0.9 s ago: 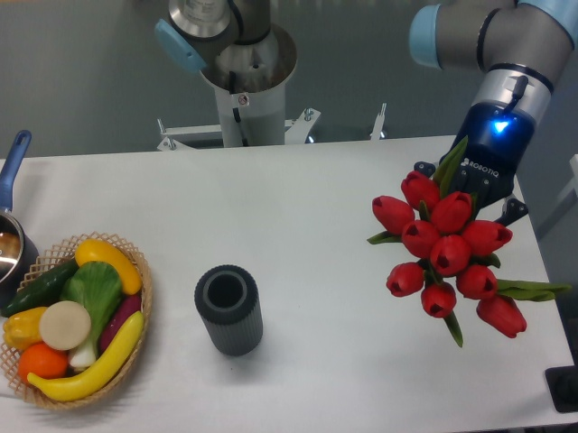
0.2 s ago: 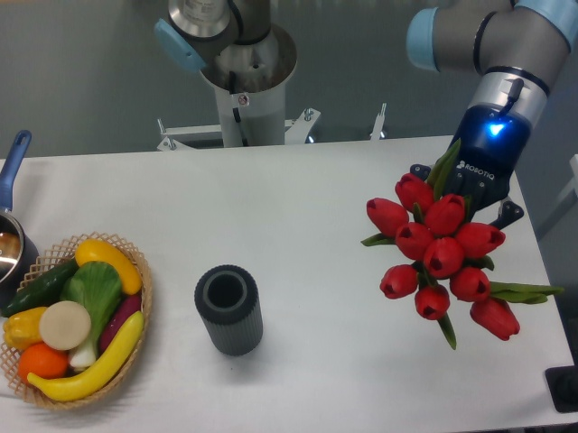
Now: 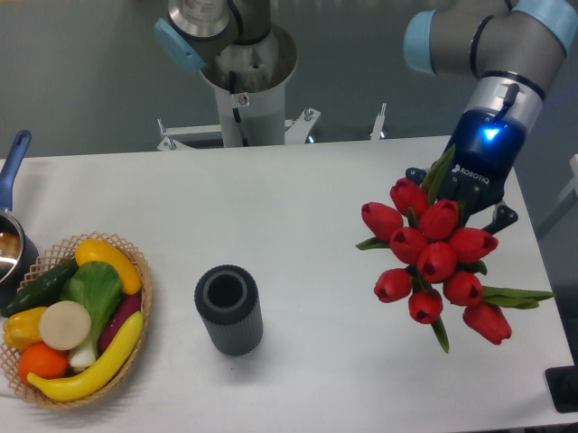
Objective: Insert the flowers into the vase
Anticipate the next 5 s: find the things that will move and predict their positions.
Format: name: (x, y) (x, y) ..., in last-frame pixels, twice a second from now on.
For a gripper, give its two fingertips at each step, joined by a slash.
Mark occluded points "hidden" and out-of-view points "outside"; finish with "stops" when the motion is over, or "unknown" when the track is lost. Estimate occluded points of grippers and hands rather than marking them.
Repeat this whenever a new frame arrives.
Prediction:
red tulip bouquet: (437, 261) (388, 277) (311, 255) (258, 214) (213, 219) (205, 235) (211, 258) (223, 270) (222, 272) (217, 280) (221, 287)
gripper: (435, 268)/(416, 259) (403, 285)/(386, 276) (318, 287)/(303, 274) (262, 252)/(249, 236) (215, 259)/(205, 243) (209, 267)/(199, 252) (214, 284)/(205, 269) (224, 291)/(214, 276) (225, 295)/(215, 281) (224, 299)/(214, 285) (230, 304)/(214, 282)

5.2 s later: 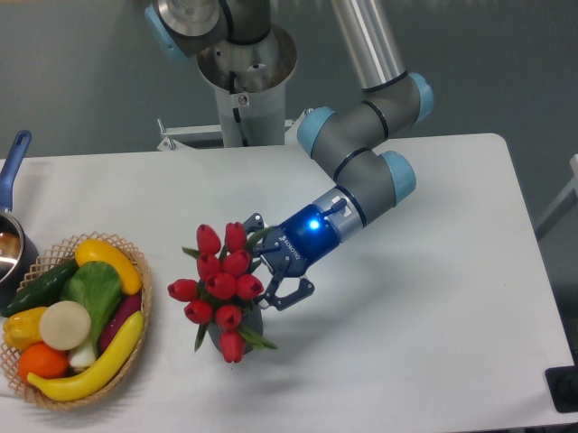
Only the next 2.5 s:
gripper: (242, 310)/(215, 272) (265, 308)/(228, 263) (333, 284)/(290, 250) (444, 236)/(388, 216) (501, 174)/(444, 161) unknown

